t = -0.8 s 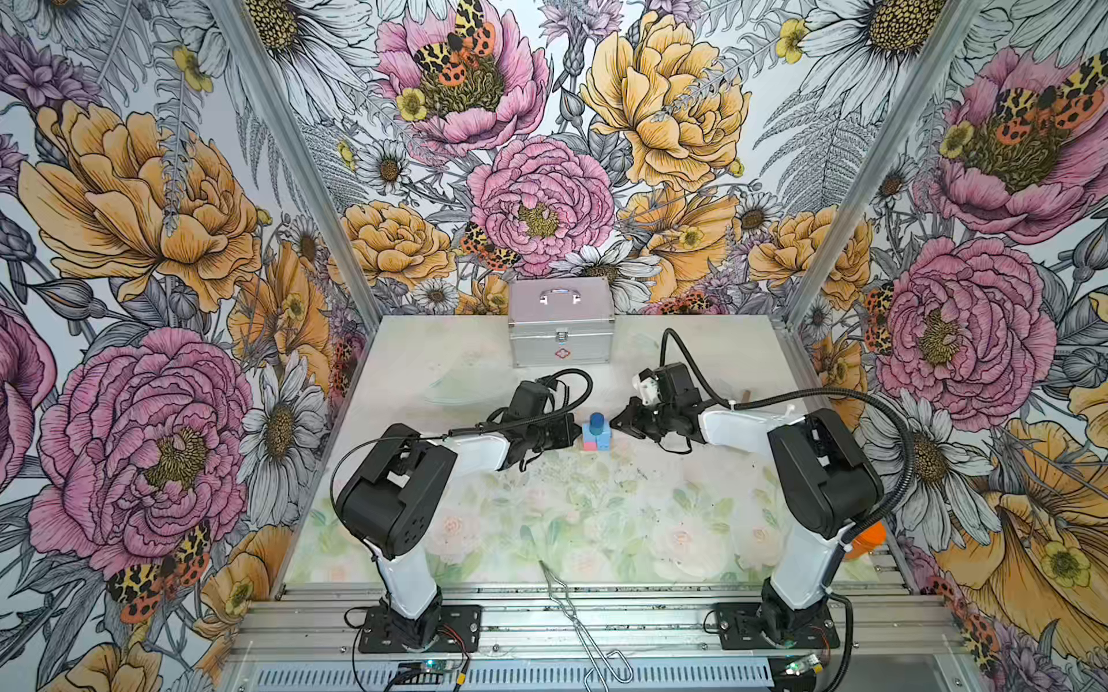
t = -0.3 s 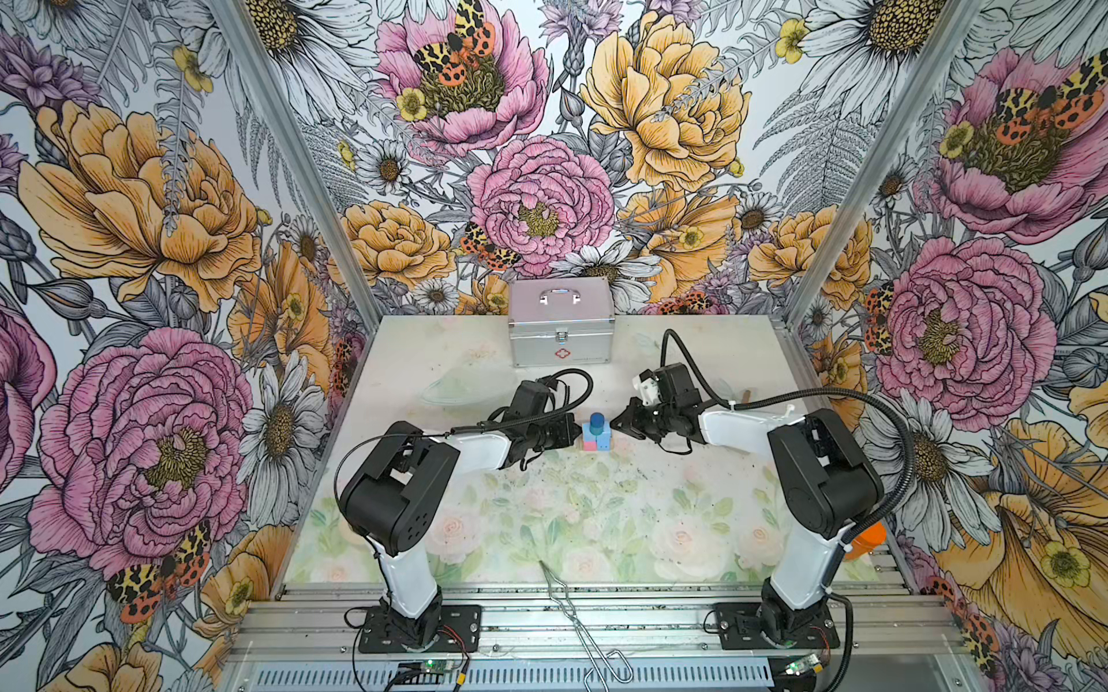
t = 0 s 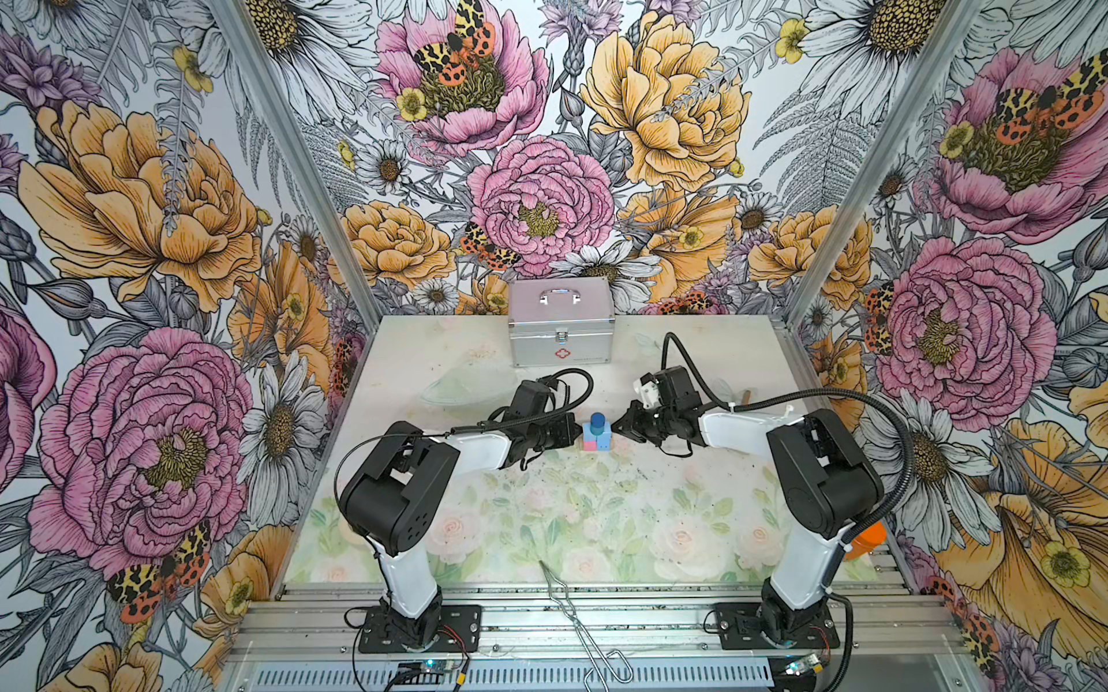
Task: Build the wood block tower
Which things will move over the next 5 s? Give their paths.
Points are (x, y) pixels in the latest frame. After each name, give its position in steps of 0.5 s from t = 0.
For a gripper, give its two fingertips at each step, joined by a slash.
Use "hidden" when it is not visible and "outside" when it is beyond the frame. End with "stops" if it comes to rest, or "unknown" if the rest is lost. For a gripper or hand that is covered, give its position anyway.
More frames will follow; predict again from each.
left gripper: (580, 429)/(580, 432) (581, 428)/(581, 431) (582, 427)/(582, 431) (582, 427)/(582, 430) (582, 426)/(582, 429) (582, 426)/(582, 429) (578, 425)/(578, 428) (552, 415)/(553, 420) (482, 409)/(489, 418) (418, 414)/(453, 413) (396, 412)/(440, 408)
right gripper: (611, 427)/(613, 424) (611, 430)/(613, 426) (611, 431)/(613, 427) (611, 432)/(612, 428) (609, 434)/(611, 431) (610, 434)/(612, 430) (617, 429)/(618, 426) (641, 418)/(643, 414) (702, 406)/(706, 400) (740, 429)/(756, 410) (745, 420)/(779, 412)

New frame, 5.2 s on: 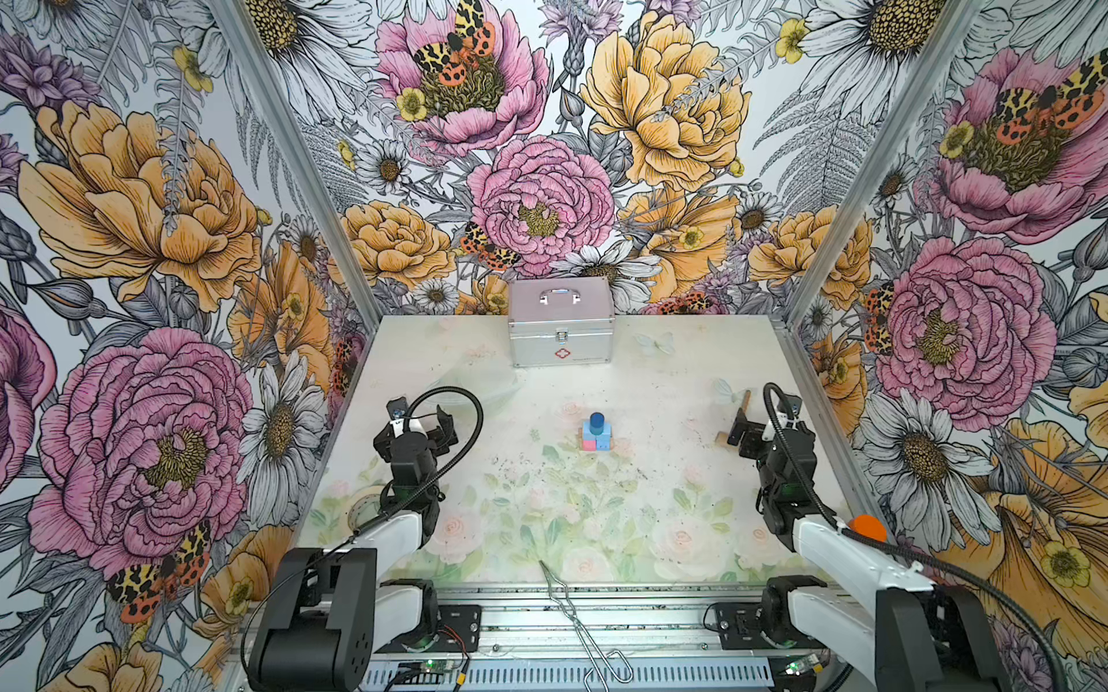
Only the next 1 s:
left gripper: (396, 410)/(440, 407) (410, 405)/(454, 401) (414, 393)/(457, 389)
right gripper: (741, 412)/(783, 412) (720, 408)/(762, 407) (720, 394)/(764, 394)

